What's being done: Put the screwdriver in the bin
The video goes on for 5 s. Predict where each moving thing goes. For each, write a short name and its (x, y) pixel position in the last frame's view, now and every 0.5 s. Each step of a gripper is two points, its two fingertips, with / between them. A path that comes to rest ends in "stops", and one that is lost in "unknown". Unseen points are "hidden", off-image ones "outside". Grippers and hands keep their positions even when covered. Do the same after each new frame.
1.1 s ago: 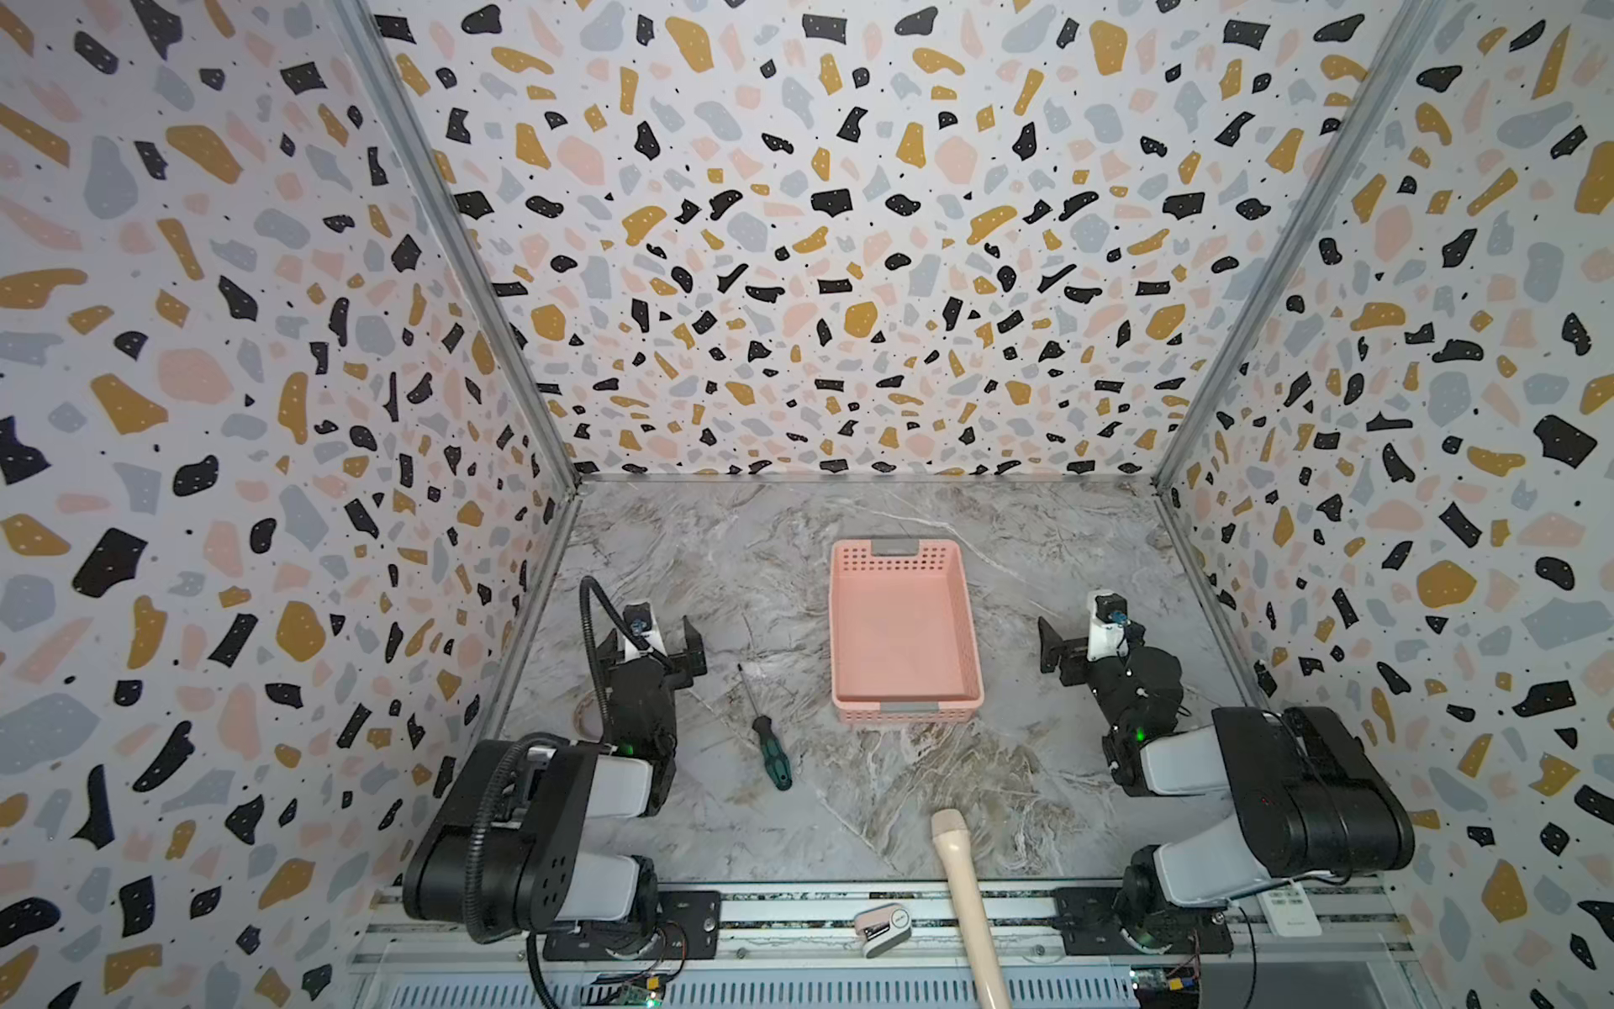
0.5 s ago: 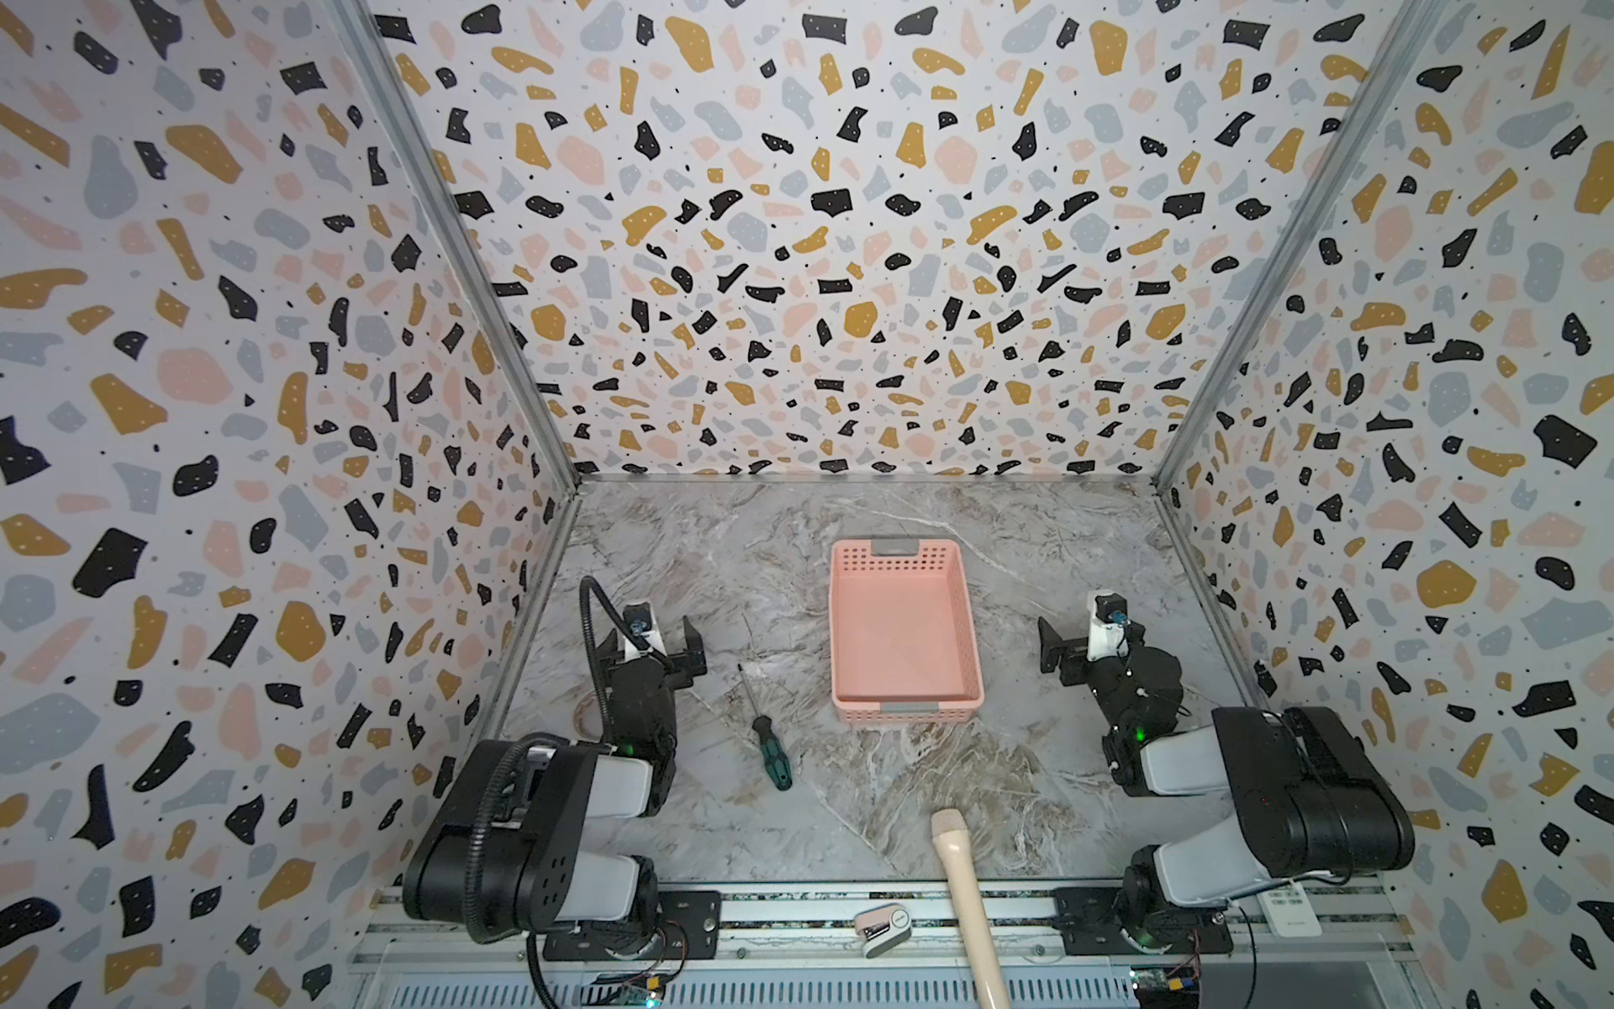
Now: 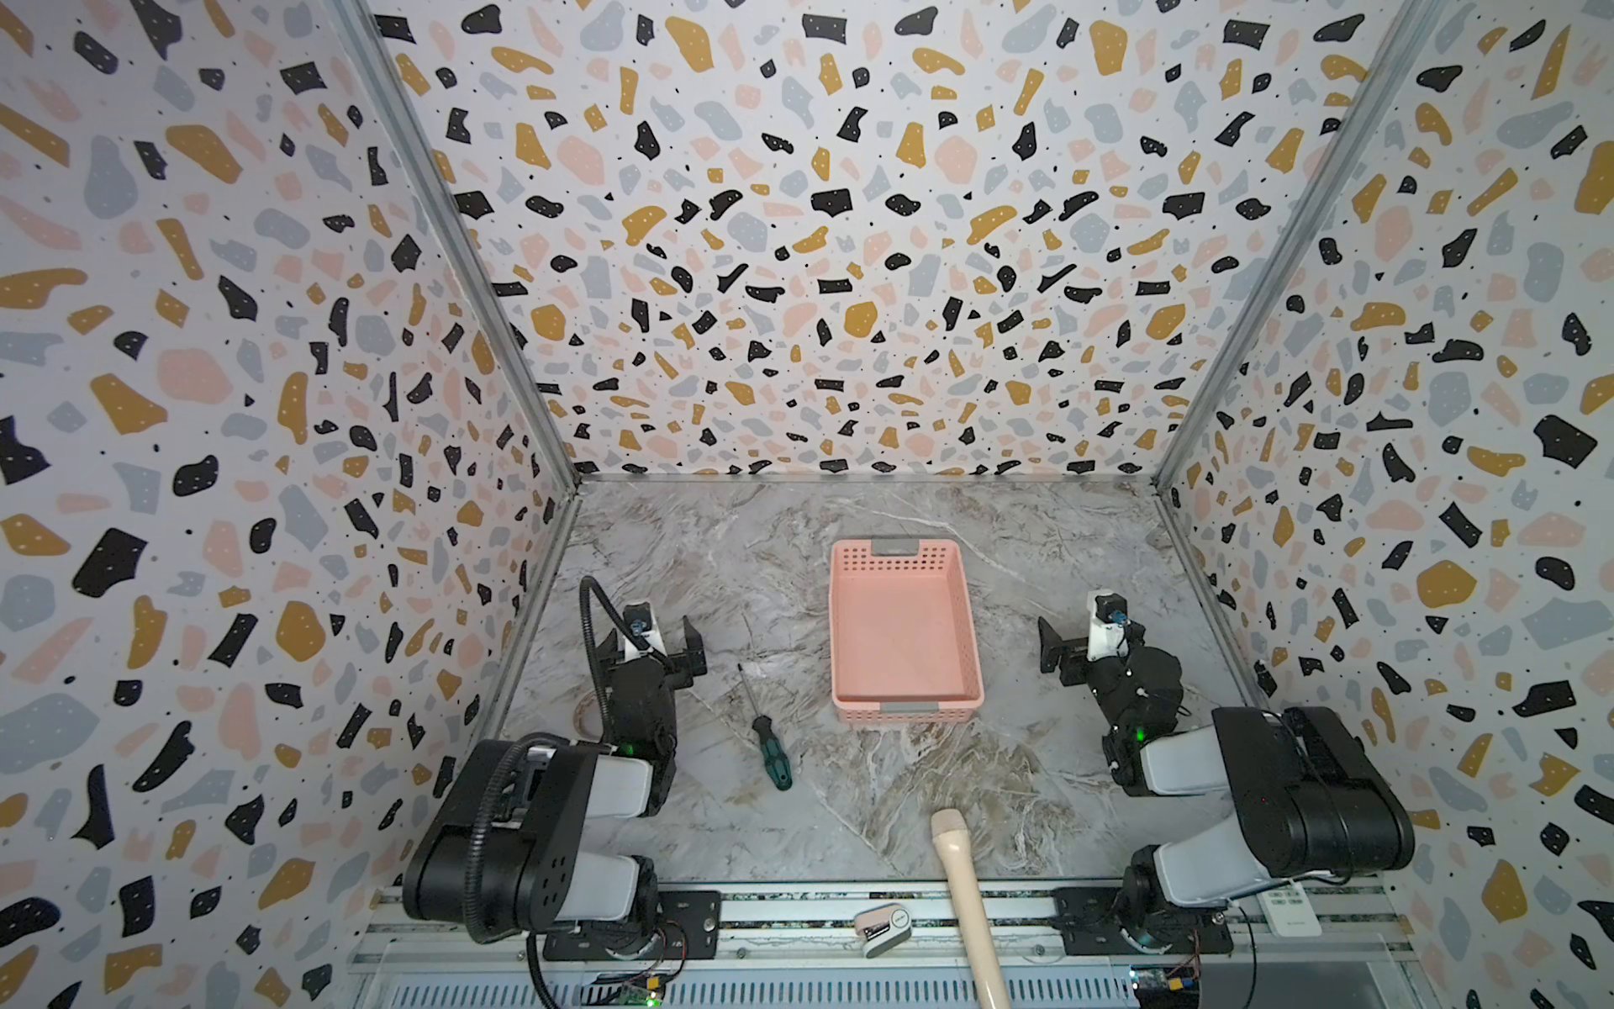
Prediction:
green-handled screwdriver: (767, 739) (767, 739) (767, 739) (767, 739) (768, 739) (770, 739) (788, 723) (828, 681) (868, 640) (892, 619) (891, 629)
left gripper: (613, 628)/(686, 618) (619, 525)/(690, 513) (681, 567)/(734, 558) (740, 669)/(779, 661) (757, 709)/(787, 700) (758, 714)/(779, 707) (776, 701)/(791, 697) (819, 662)/(834, 661) (862, 624)/(877, 625) (887, 605)/(902, 607) (885, 616)/(901, 618)
right gripper: (1042, 618)/(1112, 621) (1042, 526)/(1110, 526) (1004, 492)/(1057, 489) (988, 506)/(1032, 496) (989, 511)/(1032, 502) stops

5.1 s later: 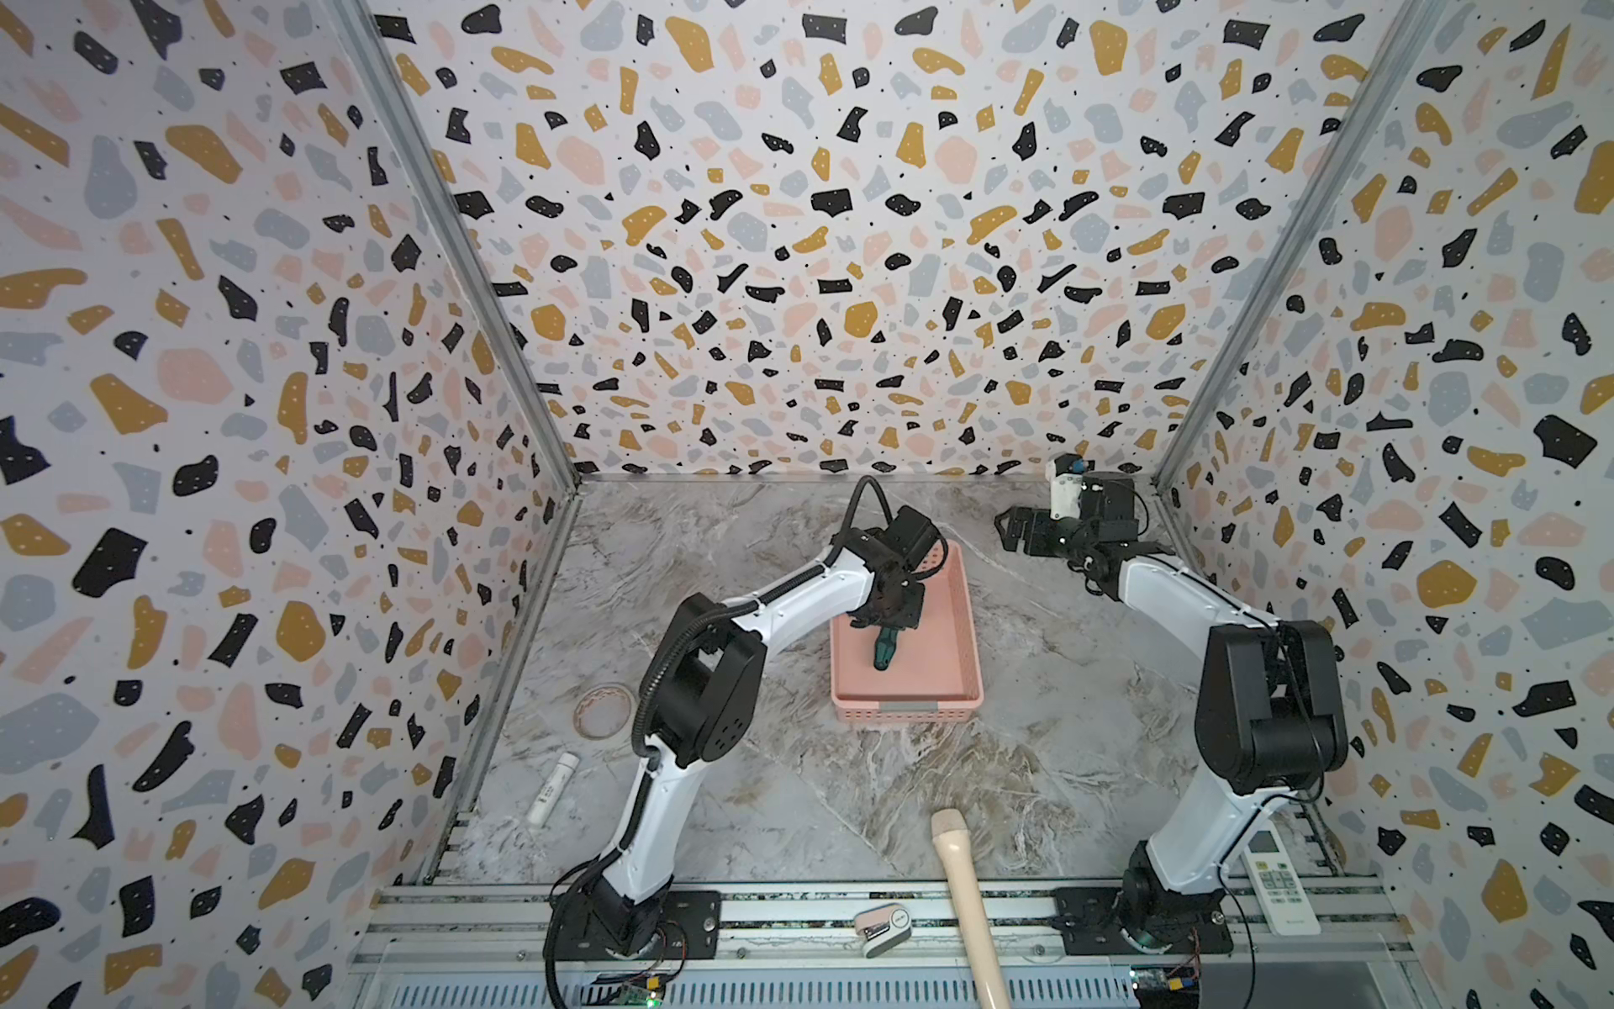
left gripper: (885, 618)/(900, 621) (880, 633)/(895, 636) (803, 620)/(840, 619) (725, 606)/(784, 602) (648, 593)/(729, 585) (623, 627)/(704, 619) (613, 638)/(692, 630) (613, 634)/(690, 625) stops
right gripper: (994, 520)/(1029, 510) (994, 520)/(1029, 510) (1010, 538)/(1057, 531) (1027, 557)/(1086, 553) (1044, 575)/(1115, 575) (1051, 608)/(1122, 611) stops

